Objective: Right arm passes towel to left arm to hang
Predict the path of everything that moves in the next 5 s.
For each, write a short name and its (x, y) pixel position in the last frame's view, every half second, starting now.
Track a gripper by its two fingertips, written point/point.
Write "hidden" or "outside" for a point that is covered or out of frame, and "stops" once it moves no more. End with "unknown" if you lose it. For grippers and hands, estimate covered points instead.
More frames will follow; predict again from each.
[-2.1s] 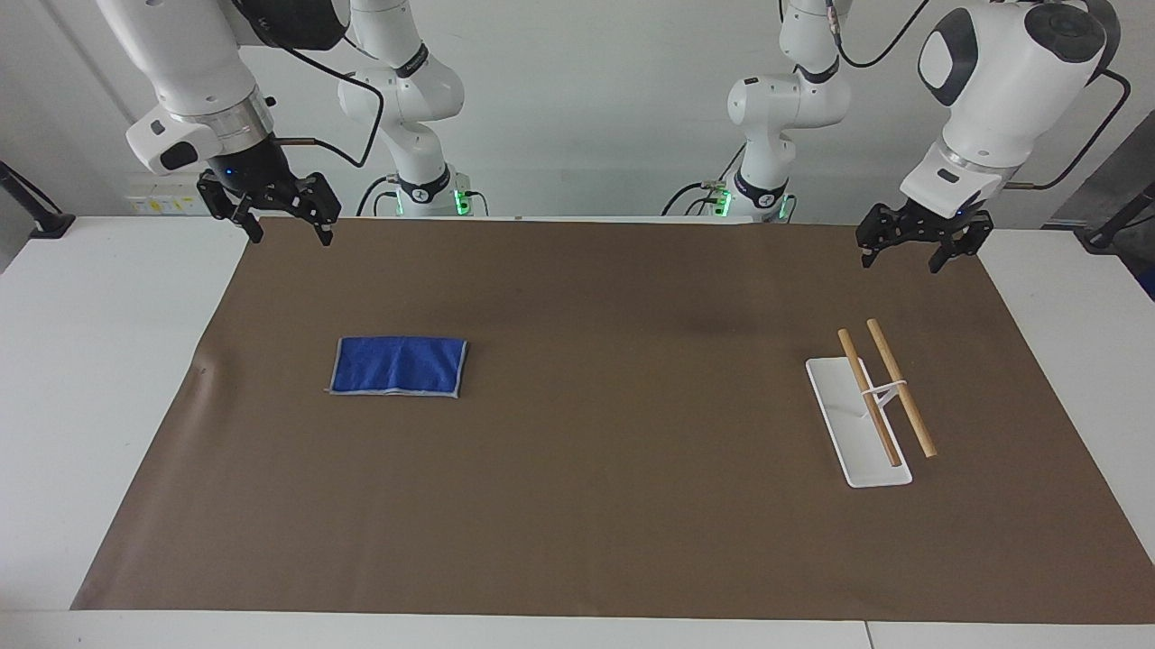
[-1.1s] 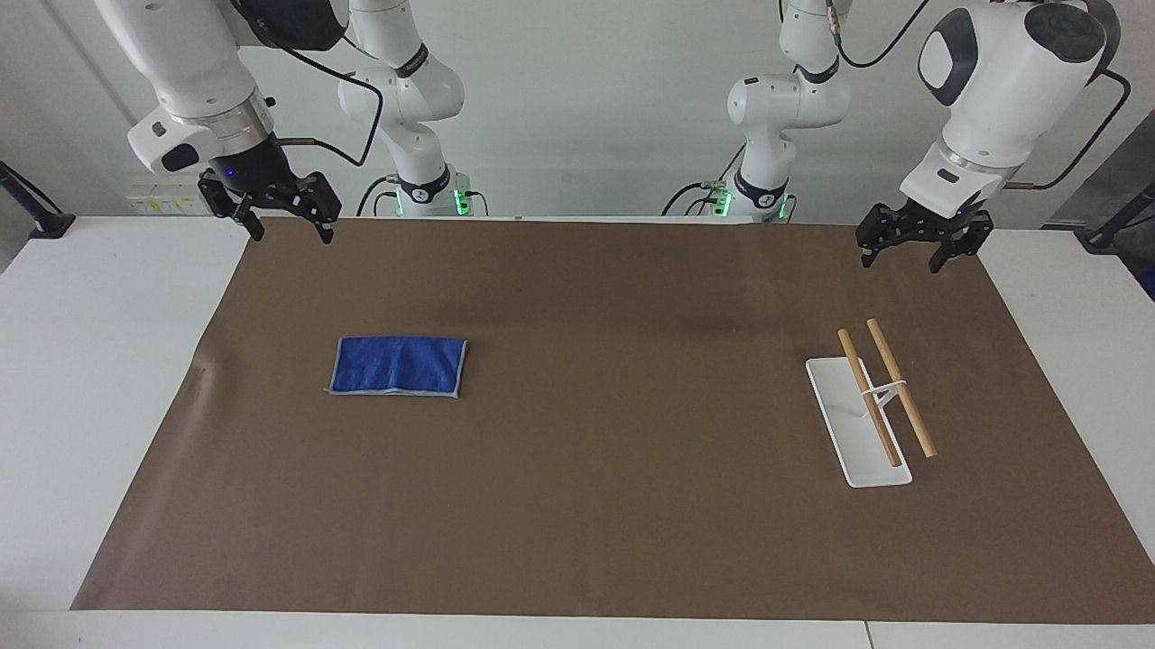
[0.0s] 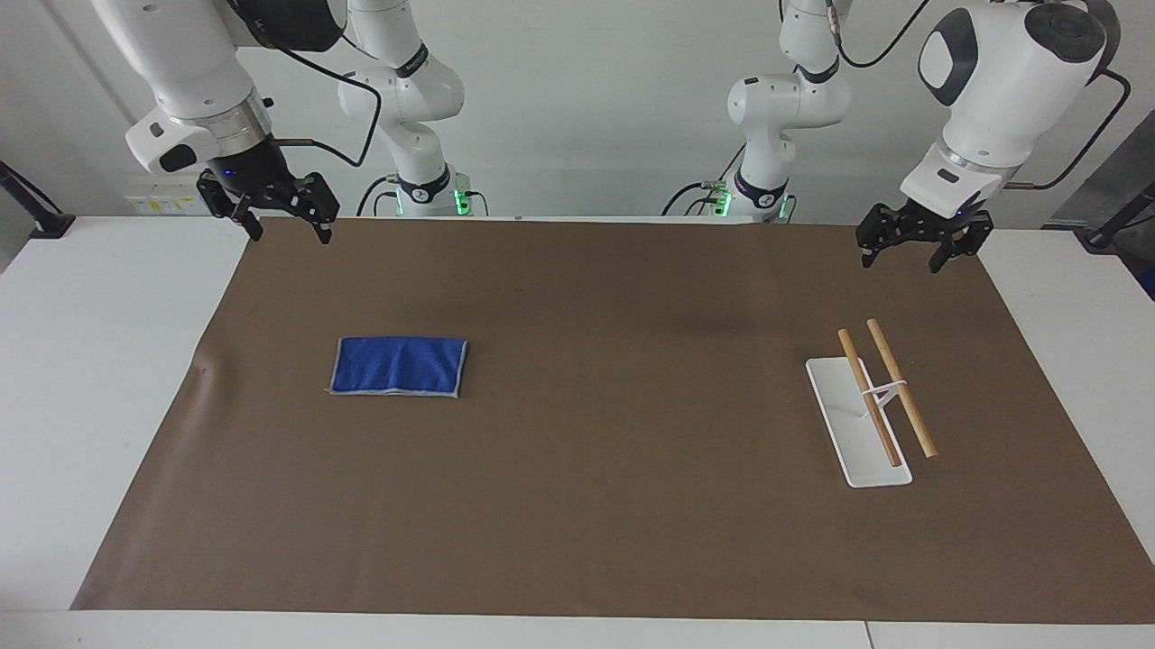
robot's right gripper: (259, 235)/(323, 239) (259, 235)/(323, 239) (259, 235)/(323, 239) (259, 235)/(323, 239) (260, 235)/(323, 238) (265, 253)/(327, 256) (296, 324)/(354, 326) (333, 370)/(386, 369) (351, 380)/(399, 377) (353, 378)/(400, 374) (370, 378)/(410, 376)

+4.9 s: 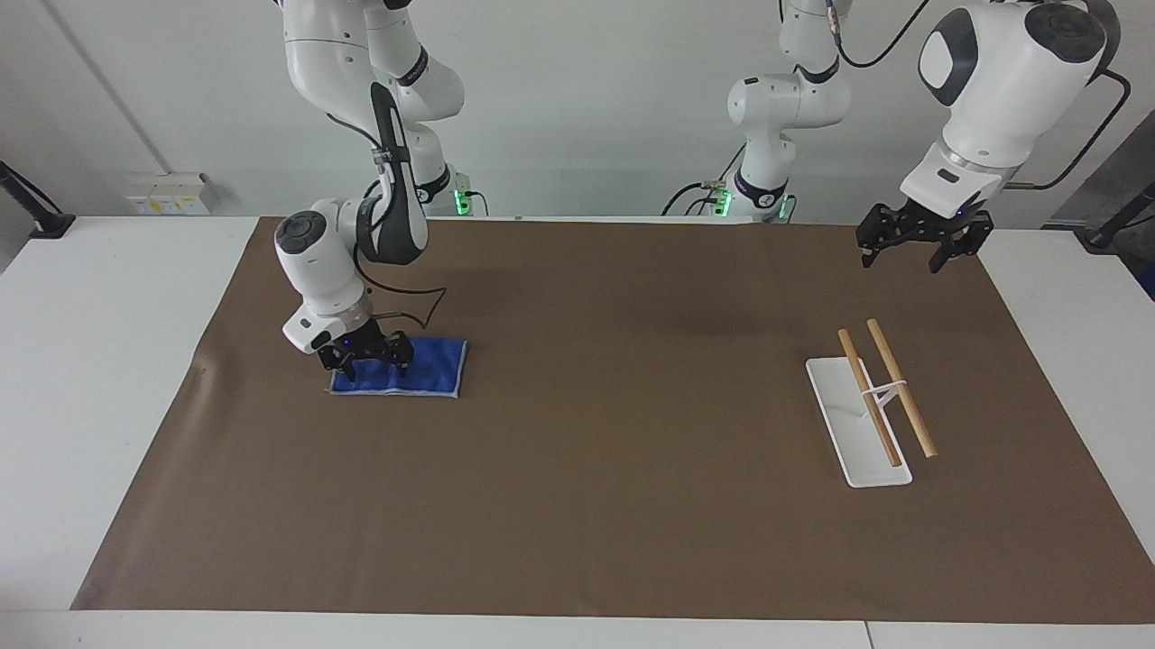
blue towel: (399, 366) (404, 370) (415, 386) (461, 383) (536, 368) (555, 364) (628, 348) (633, 346) (637, 344) (646, 338) (648, 339)
robot's left gripper: (870, 263)/(933, 266) (870, 263)/(933, 266) (870, 263)/(933, 266) (870, 263)/(933, 266) (870, 263)/(933, 266) (870, 263)/(932, 266) (863, 281)/(913, 272) (814, 322)/(827, 299) (764, 319)/(754, 296) (707, 313)/(700, 293) (693, 340)/(685, 321)
robot's right gripper: (364, 376)/(410, 374) (386, 378)/(394, 378) (385, 382)/(388, 382) (441, 380)/(443, 379) (516, 363)/(517, 363) (559, 359)/(559, 359) (603, 345)/(603, 345) (602, 345)/(602, 346) (614, 340)/(613, 340) stops

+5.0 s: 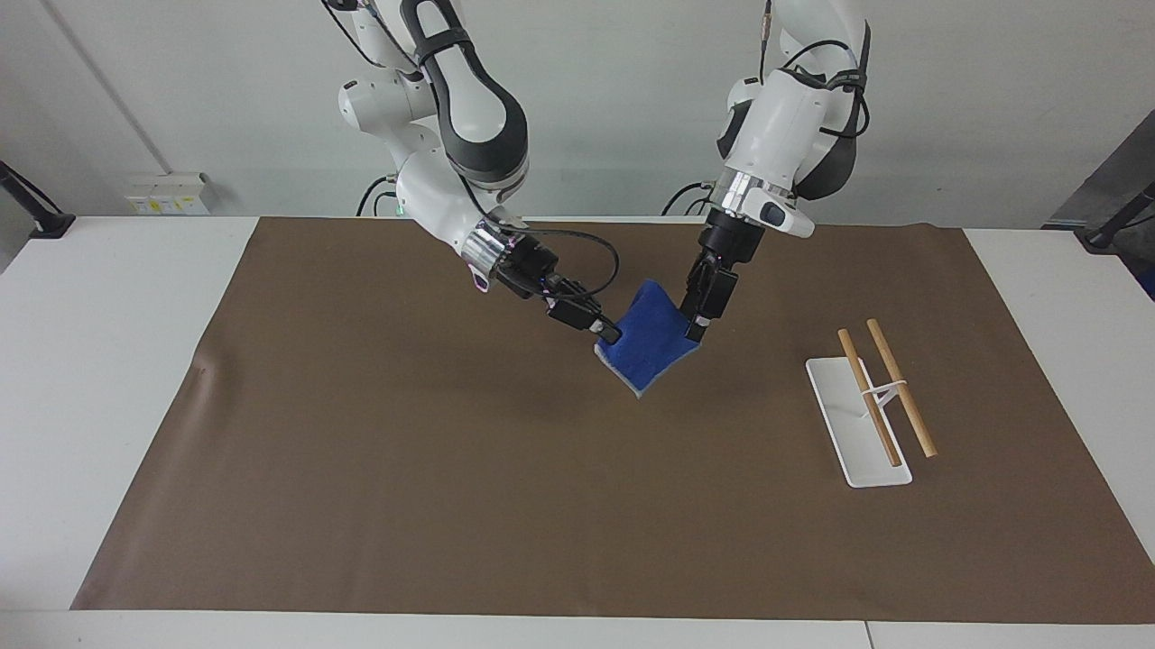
blue towel: (648, 339) (655, 336) (672, 348) (707, 362) (856, 399) (915, 400) (905, 395) (895, 393) (883, 401) stops
robot's left gripper: (693, 341)/(684, 323) (681, 344)/(679, 340) (696, 351)/(696, 351) (788, 384)/(787, 384) (938, 401)/(937, 401) (988, 392)/(987, 392) (955, 383)/(954, 383) (936, 379)/(935, 378) (927, 380)/(922, 375) (962, 383)/(943, 358) (930, 358)/(950, 332)
robot's right gripper: (616, 338)/(616, 339) (625, 335)/(625, 336) (626, 335)/(624, 338) (575, 358)/(587, 358) (485, 394)/(524, 389) (385, 387)/(443, 381) (307, 302)/(371, 301) (283, 234)/(346, 241) (279, 231)/(340, 240) (285, 230)/(345, 238) (293, 228)/(353, 236)

